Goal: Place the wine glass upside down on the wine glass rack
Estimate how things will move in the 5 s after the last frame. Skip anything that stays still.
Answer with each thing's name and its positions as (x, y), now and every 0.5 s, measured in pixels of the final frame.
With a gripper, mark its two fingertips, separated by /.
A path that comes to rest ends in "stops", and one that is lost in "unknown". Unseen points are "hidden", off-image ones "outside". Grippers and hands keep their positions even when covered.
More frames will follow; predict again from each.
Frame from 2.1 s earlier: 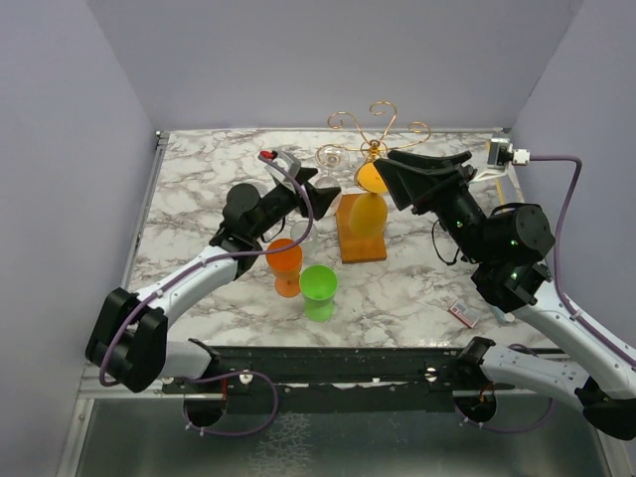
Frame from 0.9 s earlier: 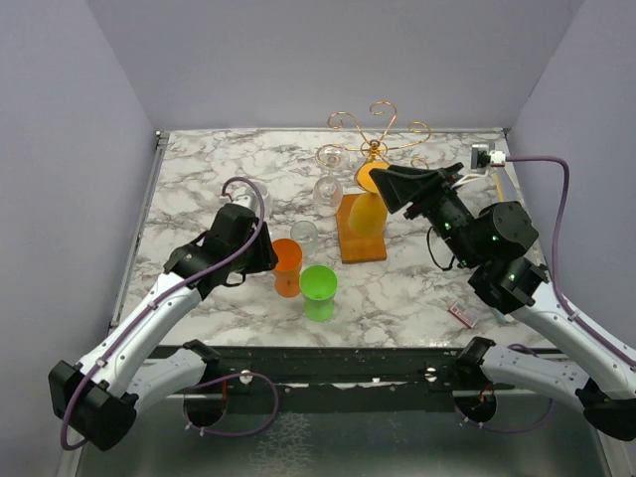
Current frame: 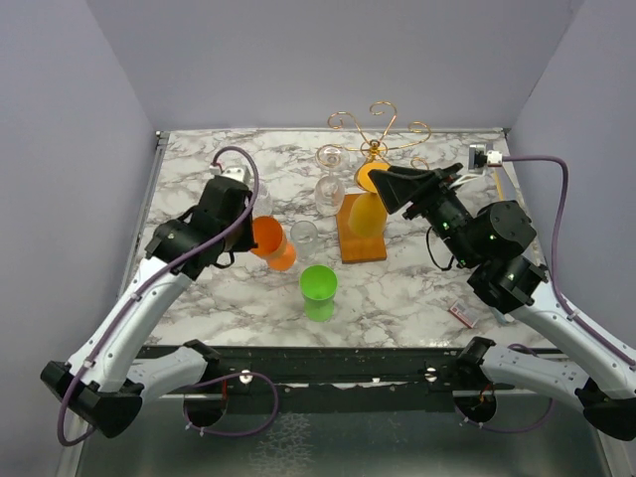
orange wine glass: (272, 242) (283, 186) (292, 133) (310, 126) (328, 128) (346, 130) (372, 149) (402, 170) (428, 189) (441, 191) (441, 188)
robot's left gripper: (253, 237)/(253, 237) (229, 181)/(229, 181) (259, 130)/(259, 130) (294, 95)/(294, 95) (306, 115)/(306, 115) (310, 123)/(310, 123) (306, 128)/(315, 141) (306, 130)/(325, 158) (343, 127)/(359, 142) (385, 146)/(395, 146) (419, 160)/(425, 158)
robot's right gripper: (372, 170)/(389, 166) (386, 164)/(406, 157) (392, 154)/(410, 146) (377, 129)/(380, 126) (381, 114)/(373, 117) (375, 104)/(370, 106) (382, 103)/(382, 103) (426, 119)/(426, 119) (435, 170)/(436, 170) (439, 177)/(440, 177) (435, 178)/(436, 177)

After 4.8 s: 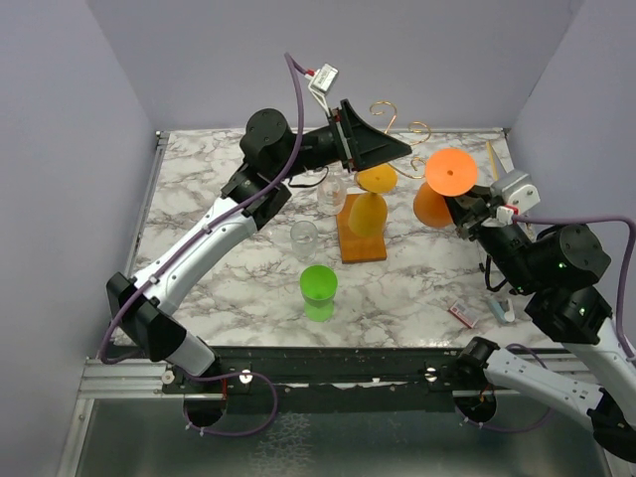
orange wine glass: (444, 187) (436, 190) (441, 184) (447, 181) (451, 179) (456, 176) (451, 161) (438, 137) (425, 114) (413, 102) (406, 128)
robot's left gripper: (402, 148)/(411, 146) (426, 169)/(428, 168) (435, 170)/(435, 170) (443, 170)/(443, 170) (443, 170)/(443, 170) (437, 177)/(440, 175) (404, 156)/(409, 154) (362, 134)/(368, 134) (334, 143)/(343, 141) (315, 143)/(329, 145) (302, 148)/(322, 150)
robot's right gripper: (439, 175)/(440, 175) (427, 180)/(428, 179) (415, 198)/(443, 176) (460, 210)/(486, 197) (461, 174)/(470, 177) (458, 170)/(458, 170) (452, 151)/(452, 152) (460, 108)/(460, 108) (428, 67)/(429, 67) (411, 89)/(412, 89) (405, 112)/(405, 112)

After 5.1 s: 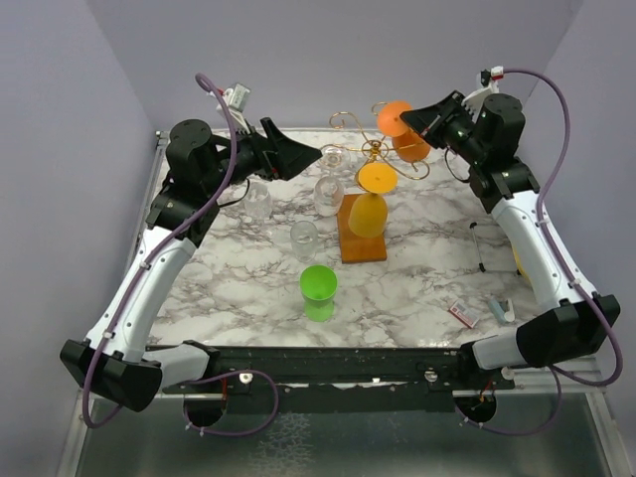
orange wine glass: (404, 133) (425, 144) (434, 143) (430, 144) (416, 151) (409, 154) stops
clear wine glass: (304, 240) (304, 240) (304, 240) (304, 240) (304, 240) (304, 240) (304, 240) (305, 237) (306, 231) stops
robot's left gripper: (299, 148)/(320, 151) (291, 152)/(315, 154) (284, 153)/(310, 156) (281, 153)/(308, 155) (275, 158)/(304, 160) (262, 180)/(295, 181) (268, 211)/(289, 210) (285, 240)/(302, 238) (294, 236)/(304, 234) (298, 230)/(303, 230) (289, 228)/(302, 227)
robot's right gripper: (405, 115)/(405, 115) (421, 121)/(421, 121) (434, 121)/(434, 122) (429, 117)/(432, 119) (426, 115)/(440, 126) (446, 118)/(467, 130) (460, 156)/(483, 165) (459, 164)/(482, 173) stops

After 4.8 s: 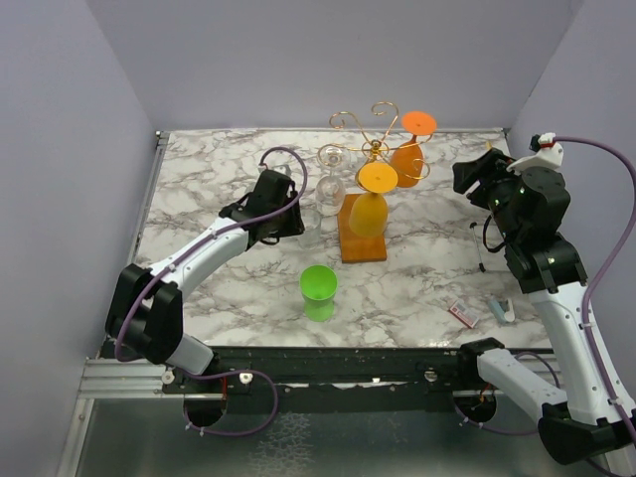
clear wine glass: (309, 228) (309, 228) (309, 230) (306, 214) (298, 170) (291, 126) (361, 99) (425, 85) (445, 90) (451, 100) (455, 105)
robot's left gripper: (290, 229)/(302, 228) (285, 225)/(301, 223) (291, 226)/(300, 225) (293, 230)/(293, 230) (273, 185)/(273, 185) (262, 128)/(262, 128) (345, 83)/(345, 83) (395, 72)/(395, 72) (416, 83)/(416, 83) (424, 99)/(424, 99) (426, 99)/(426, 99)
robot's right gripper: (459, 164)/(482, 173) (458, 164)/(481, 174) (458, 165)/(480, 174) (458, 165)/(481, 174) (450, 166)/(475, 178) (430, 159)/(449, 170) (429, 139)/(432, 155) (457, 111)/(443, 132) (469, 95)/(447, 117) (465, 86)/(441, 111) (463, 83)/(440, 107)

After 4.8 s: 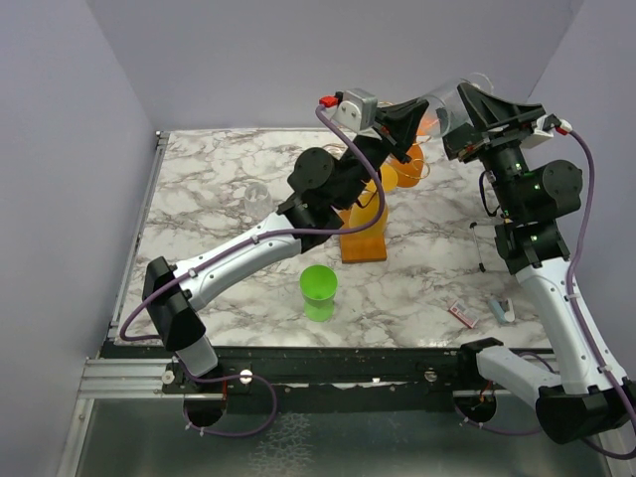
clear wine glass: (454, 105) (455, 104) (458, 105) (472, 120) (485, 154) (472, 166) (459, 178) (455, 179) (437, 174) (424, 171) (414, 171)
robot's left gripper: (426, 100)/(426, 100) (428, 100)/(428, 100) (419, 102)/(433, 108) (368, 118)/(405, 138) (409, 118)/(428, 135) (426, 155)/(432, 156) (408, 154)/(417, 155) (368, 119)/(388, 124) (348, 108)/(369, 112) stops
robot's right gripper: (462, 85)/(441, 107) (458, 80)/(436, 107) (452, 85)/(436, 107) (457, 107)/(466, 113) (454, 160)/(488, 135) (446, 176)/(479, 149) (437, 188)/(466, 168) (435, 188)/(464, 179) (417, 177)/(443, 166) (404, 183)/(428, 168) (398, 183)/(420, 165)

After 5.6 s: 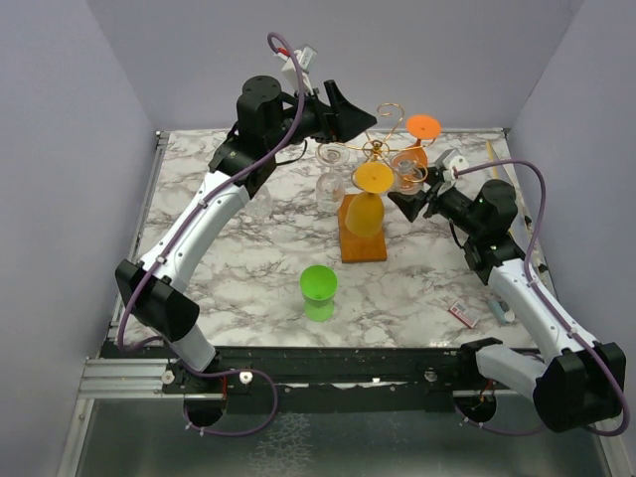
clear wine glass: (405, 175) (411, 181) (418, 184) (419, 179) (414, 180) stops
green wine glass: (318, 291) (318, 291) (318, 291) (318, 291) (318, 291) (318, 291) (318, 291) (318, 291) (317, 288) (316, 278) (315, 270)
robot's left gripper: (353, 117)/(374, 118) (353, 120)/(374, 120) (352, 119)/(373, 120) (347, 117)/(369, 118) (330, 118)/(357, 121) (302, 135)/(334, 142) (282, 186)/(314, 197) (281, 253)/(309, 261) (297, 274)/(312, 279) (298, 273)/(298, 273) (303, 258)/(303, 258)
robot's right gripper: (391, 191)/(410, 171) (395, 197)/(414, 175) (401, 197)/(423, 178) (402, 190)/(425, 174) (401, 192)/(427, 174) (408, 194)/(437, 176) (419, 208)/(443, 202) (436, 206)/(458, 213) (442, 202)/(465, 206) (444, 202)/(467, 206) (441, 198)/(464, 198)

